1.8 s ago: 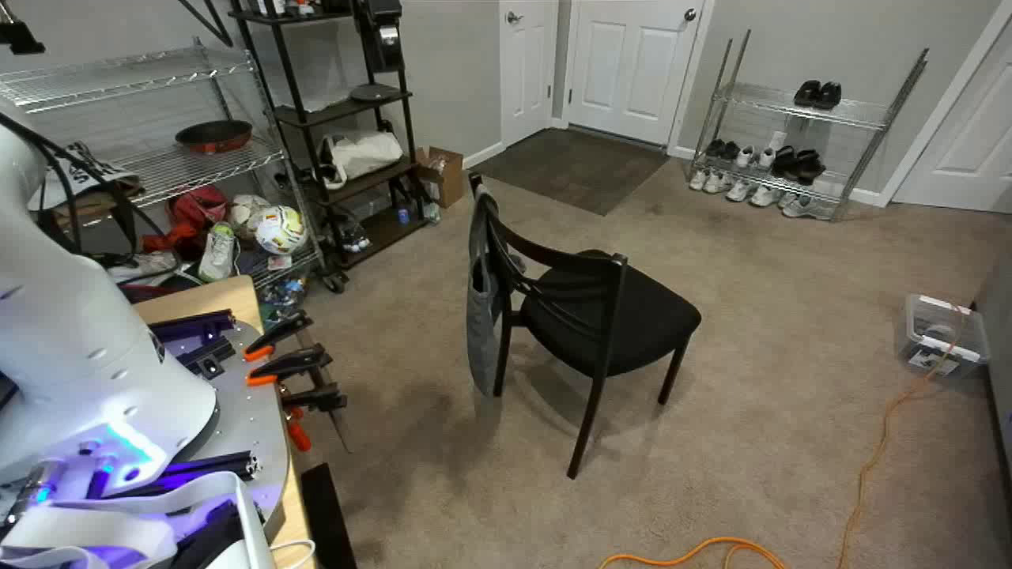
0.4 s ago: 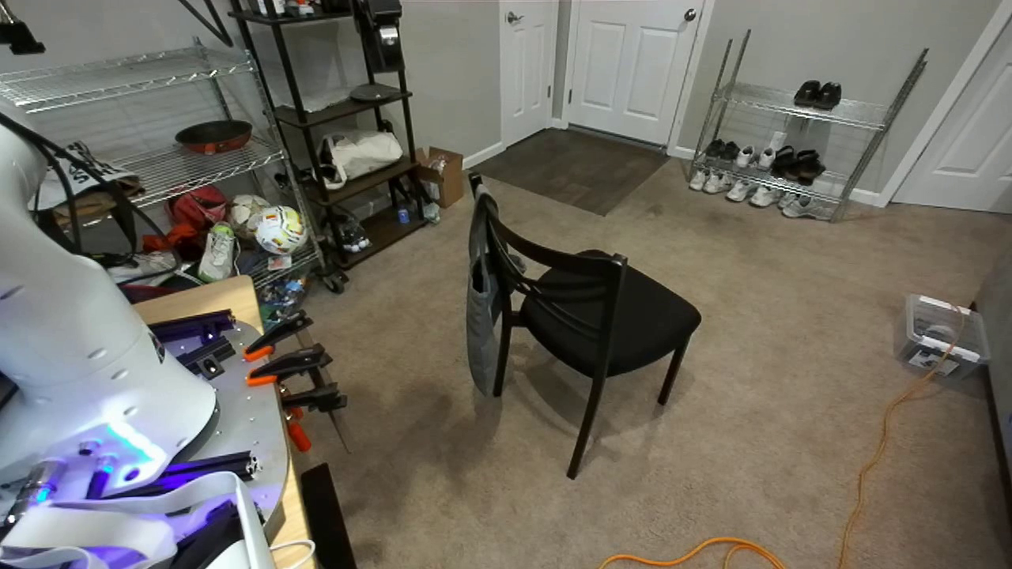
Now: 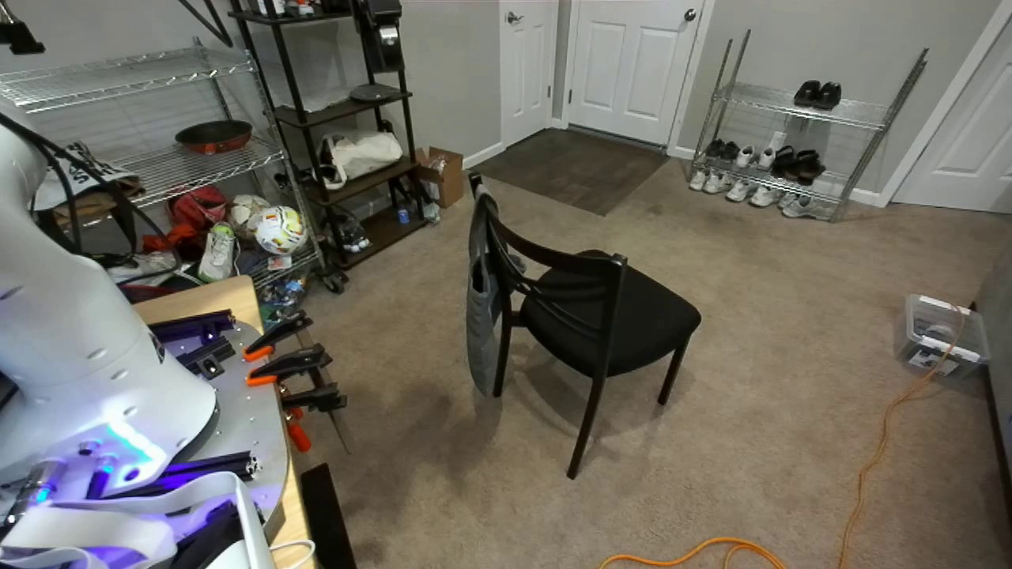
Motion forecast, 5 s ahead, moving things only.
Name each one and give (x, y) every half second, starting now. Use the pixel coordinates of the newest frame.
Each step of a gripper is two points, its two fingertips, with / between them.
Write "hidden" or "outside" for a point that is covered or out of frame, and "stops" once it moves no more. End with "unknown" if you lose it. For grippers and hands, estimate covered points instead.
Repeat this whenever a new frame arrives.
gripper: (395, 71)/(384, 74) (395, 71)/(384, 74) (395, 71)/(384, 74) (395, 71)/(384, 74) (395, 71)/(384, 74) (395, 71)/(384, 74) (395, 71)/(384, 74) (395, 71)/(384, 74) (395, 71)/(384, 74) (395, 74)/(383, 76) (470, 42)/(442, 58)

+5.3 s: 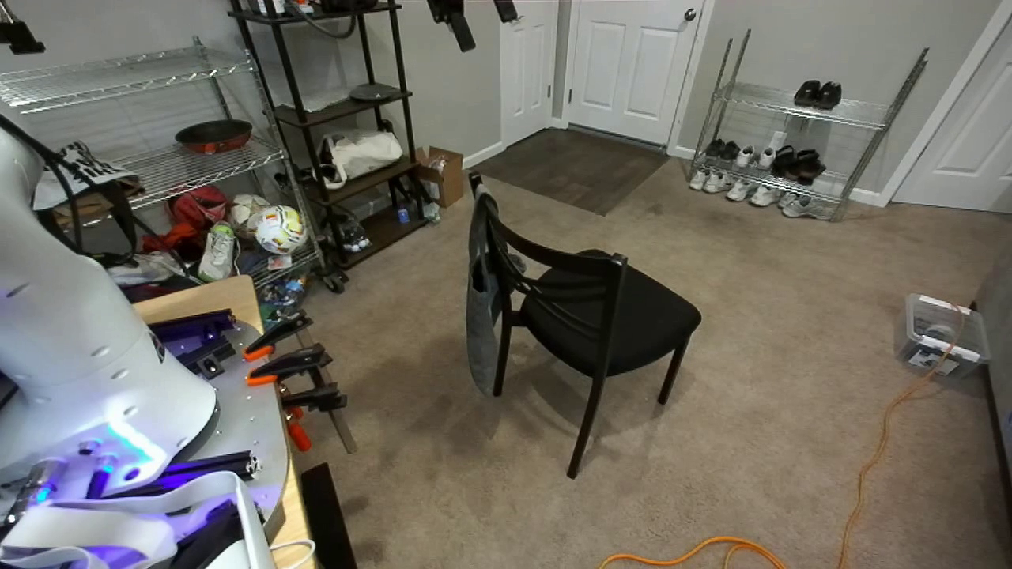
gripper: (509, 21)/(472, 49) (515, 4)/(473, 36) (518, 5)/(476, 37) outside/(506, 24) (549, 1)/(507, 29) (516, 21)/(482, 44) (508, 44)/(477, 64) (507, 45)/(477, 65) (487, 77)/(459, 96) (459, 125)/(432, 143) (453, 158)/(423, 174)

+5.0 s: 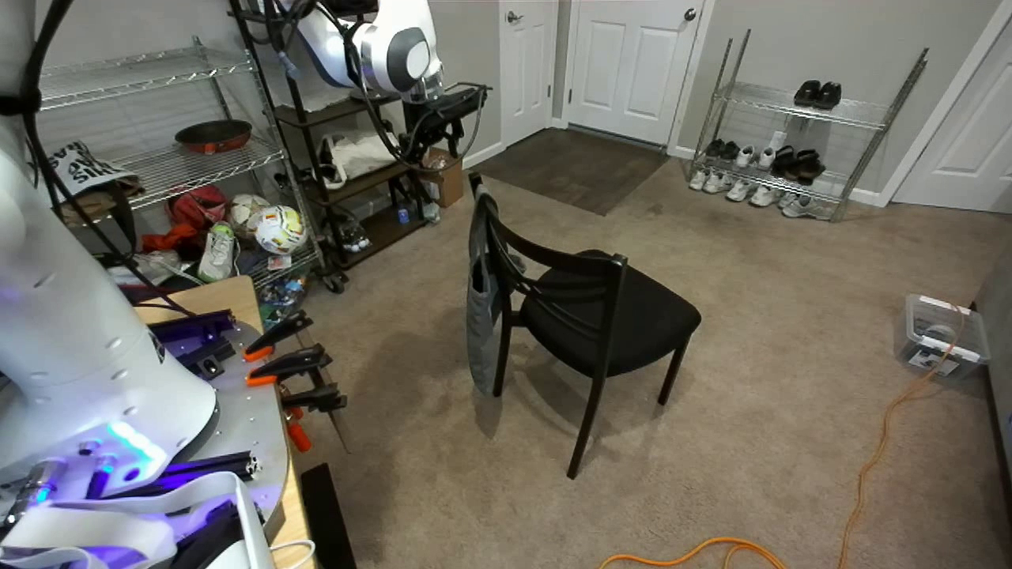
gripper: (453, 158)/(423, 174) (458, 172)/(425, 188) (470, 178)/(435, 195) (489, 161)/(455, 178) (496, 156)/(464, 171) (488, 167)/(455, 179) (485, 178)/(453, 187) (490, 190)/(458, 198) (489, 194)/(461, 201) (486, 195)/(474, 198) (484, 194)/(478, 196)

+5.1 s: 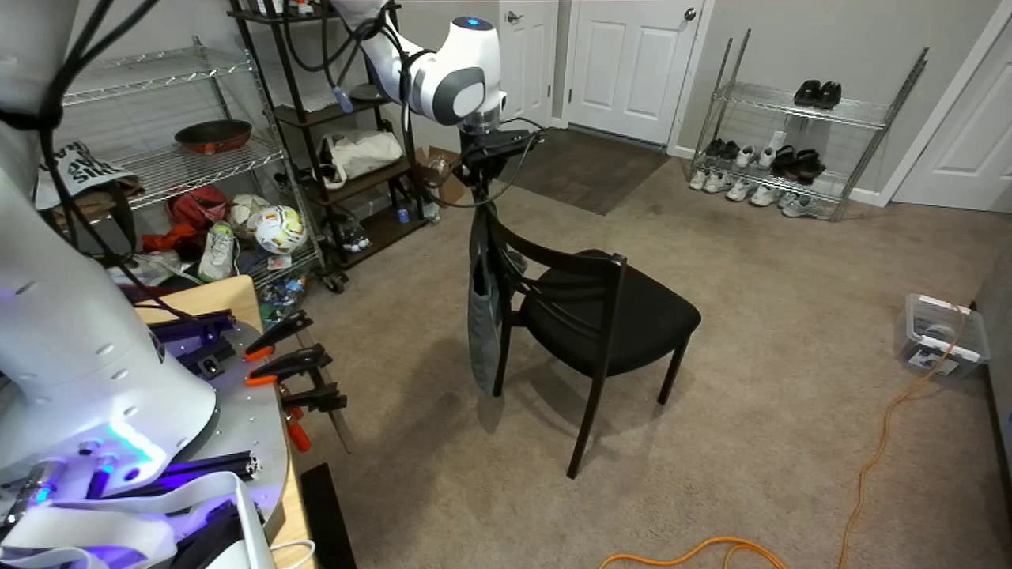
grey tote bag: (489, 300) (475, 274) (468, 254) (474, 245) (475, 231) (462, 225) (441, 237) (404, 286) (399, 309) (397, 331) (413, 349)
gripper: (484, 193)/(477, 195) (457, 164)/(454, 166) (435, 138)/(432, 140) (461, 113)/(457, 115) (463, 100)/(460, 102) (458, 82)/(455, 83) (418, 110)/(416, 112) (392, 152)/(389, 153) (376, 184)/(373, 185) (380, 218)/(377, 219) (396, 237)/(392, 238)

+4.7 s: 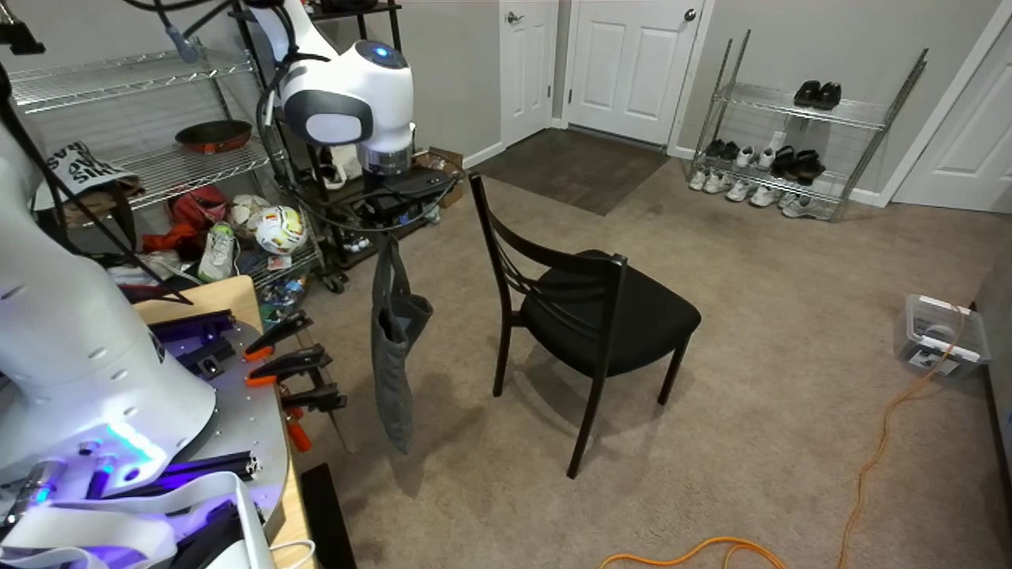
grey tote bag: (395, 341) (427, 354) (422, 358) (424, 356) (430, 365) (424, 407) (438, 482) (471, 491) (474, 487) (463, 488) (476, 498)
gripper: (387, 230)/(384, 231) (403, 242)/(399, 243) (409, 244)/(406, 245) (409, 244)/(405, 245) (410, 251)/(406, 252) (415, 304)/(411, 305) (427, 356)/(422, 357) (468, 369)/(463, 370) (482, 354)/(476, 355) (481, 355)/(476, 355) (487, 365)/(482, 365)

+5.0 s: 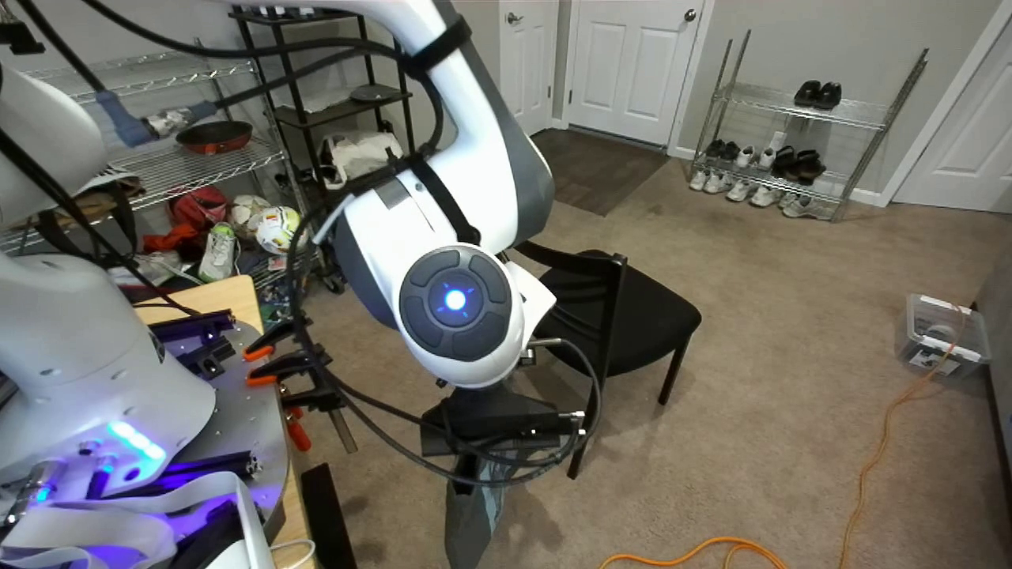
grey tote bag: (476, 498) (523, 509) (564, 498) (593, 474) (628, 463) (629, 418) (629, 436) (671, 467) (669, 444) (624, 438) (596, 441)
gripper: (487, 365)/(482, 365) (539, 418)/(533, 418) (603, 377)/(597, 378) (656, 339)/(649, 340) (691, 311)/(684, 312) (684, 285)/(678, 286) (680, 313)/(674, 312) (715, 334)/(709, 334) (722, 317)/(716, 317) (674, 312)/(669, 312) (638, 320)/(632, 320)

